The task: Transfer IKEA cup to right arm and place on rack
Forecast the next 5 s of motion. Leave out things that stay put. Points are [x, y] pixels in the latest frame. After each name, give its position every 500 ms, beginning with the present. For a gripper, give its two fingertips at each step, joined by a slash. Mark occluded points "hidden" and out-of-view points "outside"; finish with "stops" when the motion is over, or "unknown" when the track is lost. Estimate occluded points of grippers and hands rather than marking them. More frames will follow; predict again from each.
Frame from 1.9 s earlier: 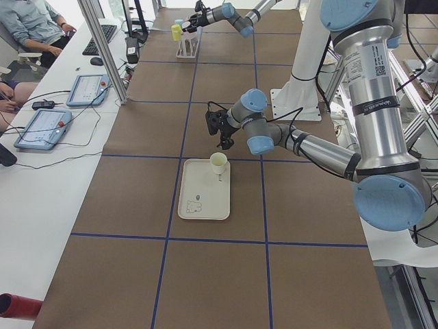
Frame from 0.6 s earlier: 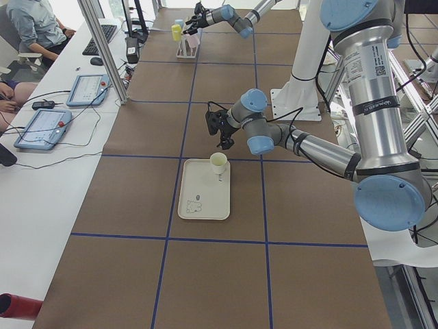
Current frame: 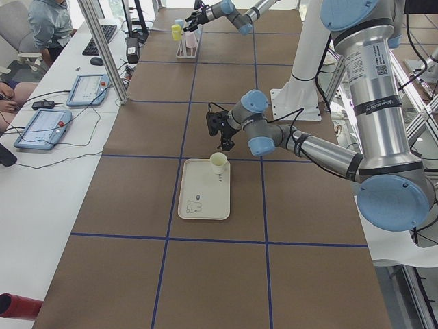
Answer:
robot's left gripper: [219, 148]/[215, 129] [228, 165]/[227, 146] [235, 179]/[236, 160] [235, 179]/[236, 160] [226, 171]/[227, 154] [219, 173]/[220, 155] [216, 173]/[217, 157] [214, 172]/[215, 158] [215, 172]/[215, 159] [217, 173]/[217, 161] [219, 170]/[219, 164]
robot's right gripper: [183, 30]/[185, 21] [186, 22]/[186, 15] [189, 20]/[189, 16] stops

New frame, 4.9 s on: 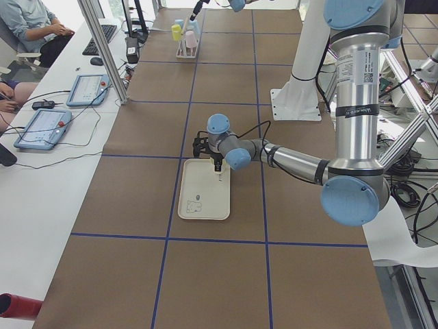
pale cream cup: [218, 163] [214, 161] [190, 148] [163, 132] [171, 106] [179, 80] [188, 59] [191, 58] [194, 56] [196, 55] [199, 54]
robot's left gripper: [218, 171]/[219, 163] [216, 167]/[216, 166] [193, 159]/[193, 159] [170, 135]/[169, 134] [175, 106]/[175, 106] [183, 77]/[183, 77] [197, 64]/[196, 64] [199, 59]/[198, 59] [201, 60]/[200, 60] [205, 58]/[204, 58] [207, 57]/[207, 57]
robot's right gripper: [191, 21]/[192, 20] [191, 20]/[192, 20] [191, 20]/[192, 20] [191, 26]/[193, 28] [191, 31]/[194, 36] [190, 35]/[194, 43] [187, 41]/[192, 53] [188, 41]/[192, 56] [189, 42]/[194, 58] stops

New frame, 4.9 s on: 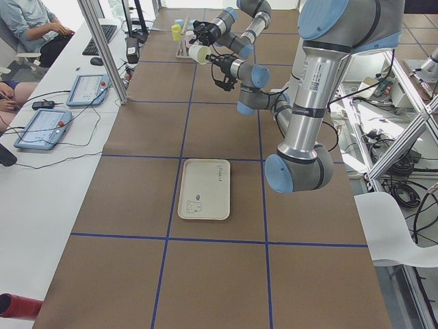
pale cream cup: [199, 54] [200, 54] [200, 54] [196, 49] [190, 44] [176, 32] [165, 21] [163, 16] [167, 17] stops
robot's left gripper: [207, 57]/[206, 57] [207, 57]/[207, 57] [208, 58]/[207, 58] [210, 59]/[207, 57] [216, 63]/[205, 54] [222, 77]/[212, 63] [221, 101]/[212, 84] [221, 129]/[213, 110] [223, 151]/[217, 130] [223, 155]/[218, 134] [225, 158]/[221, 137]
robot's right gripper: [190, 44]/[195, 60] [191, 45]/[196, 61] [192, 46]/[196, 62] [191, 49]/[195, 61] [183, 40]/[186, 52] [165, 24]/[169, 34] [156, 17]/[159, 20] [156, 13]/[158, 10] [163, 21]/[164, 15] [165, 24]/[166, 17] [165, 24]/[166, 17]

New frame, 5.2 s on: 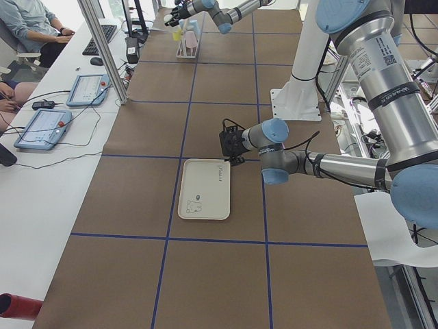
pale cream cup: [169, 20] [171, 22] [172, 24] [173, 28] [174, 35] stops
robot's left gripper: [225, 160]/[221, 139] [226, 161]/[222, 140] [226, 161]/[222, 141] [225, 161]/[222, 140] [226, 163]/[222, 142] [217, 186]/[221, 165] [215, 209]/[222, 188] [210, 211]/[217, 188] [200, 219]/[207, 196] [200, 225]/[207, 203] [205, 226]/[212, 204]
robot's right gripper: [165, 24]/[166, 17] [166, 25]/[167, 18] [168, 29]/[169, 22] [170, 31]/[172, 22] [172, 31]/[172, 21] [173, 20]/[173, 12] [185, 12]/[183, 5] [199, 12]/[196, 7] [205, 14]/[202, 8] [209, 15]/[206, 9] [209, 15]/[207, 9]

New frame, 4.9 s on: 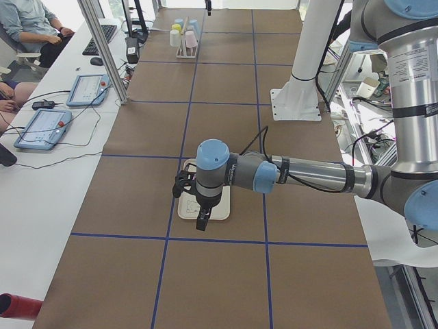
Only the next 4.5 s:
robot's left gripper: [203, 228]/[211, 205] [207, 226]/[213, 203] [202, 228]/[208, 205] [201, 233]/[206, 209] [202, 238]/[207, 213] [202, 236]/[207, 212] [199, 234]/[205, 209] [195, 236]/[200, 211] stops
robot's right gripper: [209, 15]/[207, 9] [210, 13]/[208, 7] [210, 10]/[209, 5] [212, 5]/outside stops

